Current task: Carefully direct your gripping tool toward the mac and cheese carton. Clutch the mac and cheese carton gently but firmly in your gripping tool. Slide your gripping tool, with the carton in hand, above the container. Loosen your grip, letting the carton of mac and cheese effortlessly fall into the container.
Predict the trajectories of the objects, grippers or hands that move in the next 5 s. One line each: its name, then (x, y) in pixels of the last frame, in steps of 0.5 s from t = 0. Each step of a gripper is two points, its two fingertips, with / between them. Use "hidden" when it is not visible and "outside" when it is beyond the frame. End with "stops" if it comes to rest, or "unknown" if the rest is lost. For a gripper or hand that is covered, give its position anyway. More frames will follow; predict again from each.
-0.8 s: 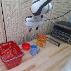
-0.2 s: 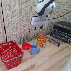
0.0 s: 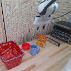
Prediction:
orange and yellow mac and cheese carton: (41, 41) (41, 41) (41, 41) (41, 41) (42, 41) (43, 39) (42, 34) (38, 31) (32, 28) (26, 27) (18, 30)
gripper: (44, 28)/(38, 29) (46, 31)/(41, 31) (46, 34)/(41, 35) (46, 37)/(41, 38) (45, 38)/(41, 39) (45, 36)/(43, 36) (44, 31)/(43, 31) (40, 27)/(38, 27) (33, 25)/(32, 25) (27, 22)/(25, 22) (20, 20)/(17, 20)

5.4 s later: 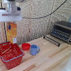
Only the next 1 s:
orange and yellow mac and cheese carton: (12, 33) (10, 42) (9, 49)
gripper: (13, 28)/(10, 28) (9, 39)/(6, 40) (10, 44)/(7, 45)

